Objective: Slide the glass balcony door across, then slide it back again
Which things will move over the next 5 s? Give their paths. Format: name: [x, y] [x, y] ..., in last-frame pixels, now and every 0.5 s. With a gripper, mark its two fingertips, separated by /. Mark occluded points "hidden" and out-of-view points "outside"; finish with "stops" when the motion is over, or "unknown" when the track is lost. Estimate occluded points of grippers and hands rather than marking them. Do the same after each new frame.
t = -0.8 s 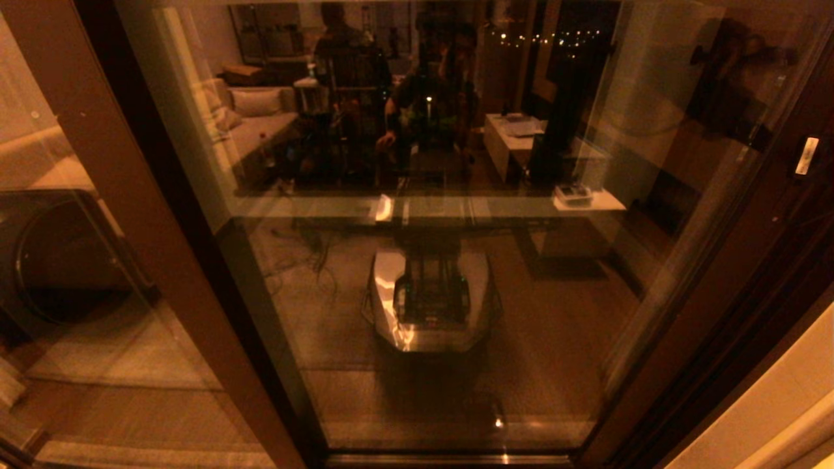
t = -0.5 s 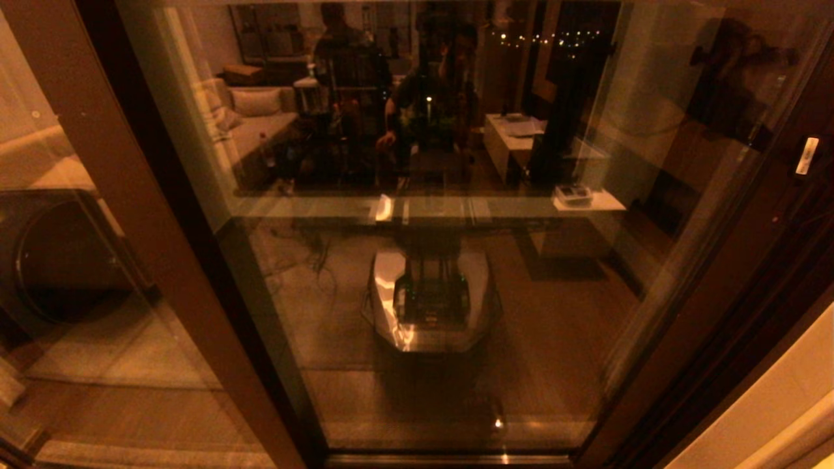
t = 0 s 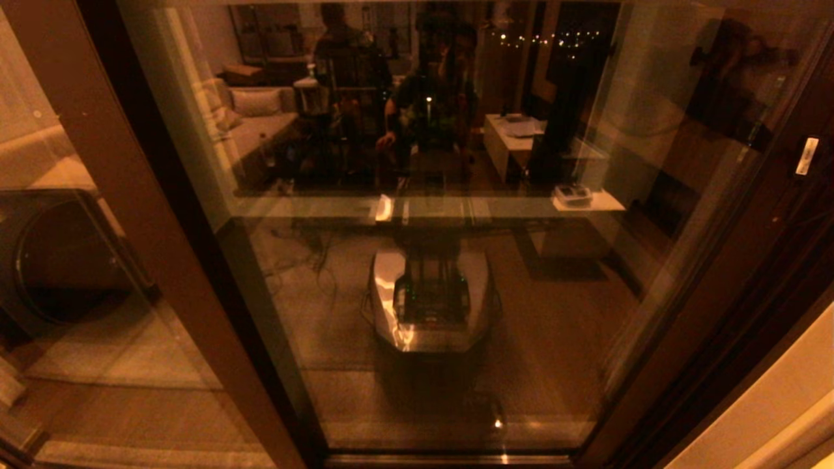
dark-framed sliding glass door: [437, 221] [445, 221] [453, 221] [460, 221] [464, 221] [472, 221] [481, 221] stops
robot's right gripper: [803, 157]/[806, 158] [808, 158]/[811, 158] [814, 158]/[817, 159] [822, 159]/[824, 159] [827, 159]/[830, 159] [831, 158]/outside outside outside outside outside outside

